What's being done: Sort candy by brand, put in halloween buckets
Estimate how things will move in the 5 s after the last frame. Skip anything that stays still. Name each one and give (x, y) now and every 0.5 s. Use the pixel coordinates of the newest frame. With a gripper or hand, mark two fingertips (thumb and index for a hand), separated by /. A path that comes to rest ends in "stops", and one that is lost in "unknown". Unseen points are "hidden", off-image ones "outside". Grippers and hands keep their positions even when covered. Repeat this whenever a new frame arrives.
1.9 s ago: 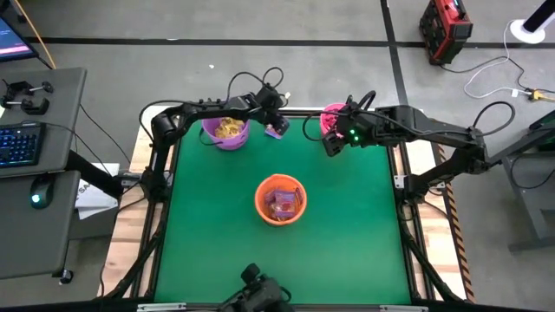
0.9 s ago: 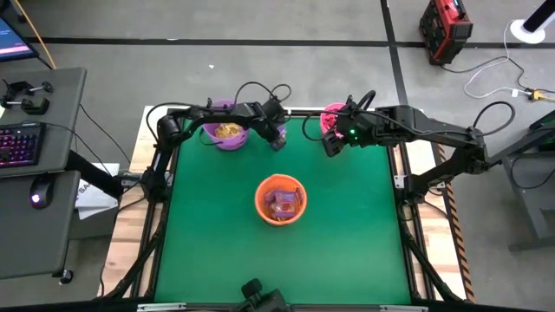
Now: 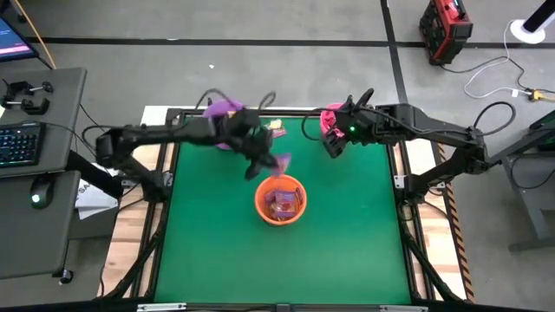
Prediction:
purple candy packet: (281, 164) (273, 191) (269, 203) stops
pink and yellow candy packet: (276, 130) (276, 130) (276, 130) (276, 130) (276, 130) (276, 130) (277, 131) (285, 137) (292, 143) (295, 146) (305, 158)
robot's left gripper: (279, 163)/(279, 163) (273, 190)/(273, 193) (256, 154)/(256, 164) (228, 112)/(232, 121) (234, 114)/(238, 123) (240, 115)/(244, 124) (238, 112)/(243, 121) stops
robot's right gripper: (326, 136)/(340, 126) (326, 132)/(339, 120) (296, 121)/(306, 111) (274, 120)/(286, 116) (284, 125)/(296, 124) (274, 120)/(280, 117) (280, 132)/(280, 132) (290, 137)/(290, 137) (303, 145)/(303, 145) (291, 135)/(291, 135) (297, 153)/(297, 153)

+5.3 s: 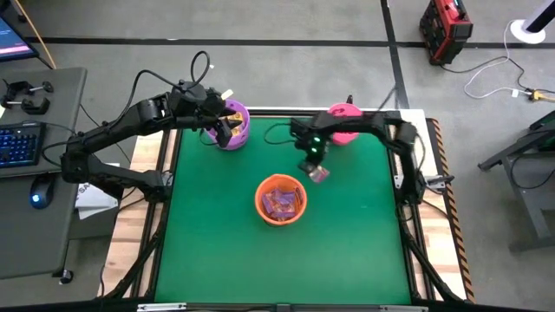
pink and yellow candy packet: (318, 173) (327, 192) (324, 190) (323, 189) (317, 172) (290, 185) (281, 205) (281, 212) stops
robot's left gripper: (236, 113)/(241, 122) (238, 109)/(244, 118) (239, 112)/(244, 120) (239, 140)/(241, 149) (246, 145)/(245, 152) (240, 137)/(240, 144) (240, 146)/(240, 153) (233, 165)/(233, 165) (219, 168)/(219, 168) stops
robot's right gripper: (312, 166)/(312, 166) (330, 183)/(330, 183) (324, 193)/(327, 180) (327, 195)/(329, 182) (321, 171)/(322, 170) (283, 188)/(284, 186) (284, 204)/(284, 187) (330, 176)/(330, 175) (342, 173)/(342, 173) (345, 192)/(345, 192) (348, 193)/(348, 193)

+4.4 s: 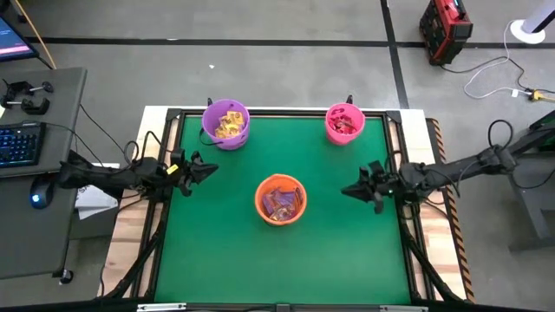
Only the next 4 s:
human hand: outside outside outside outside outside (16, 222)/(32, 205) (18, 215)/(34, 198) (22, 202)/(37, 185) (23, 195)/(38, 178)
robot's left gripper: (219, 168)/(219, 168) (219, 168)/(219, 168) (222, 181)/(222, 181) (218, 186)/(218, 186) stops
robot's right gripper: (341, 191)/(341, 191) (350, 193)/(350, 193) (345, 197)/(345, 197) (353, 190)/(353, 190) stops

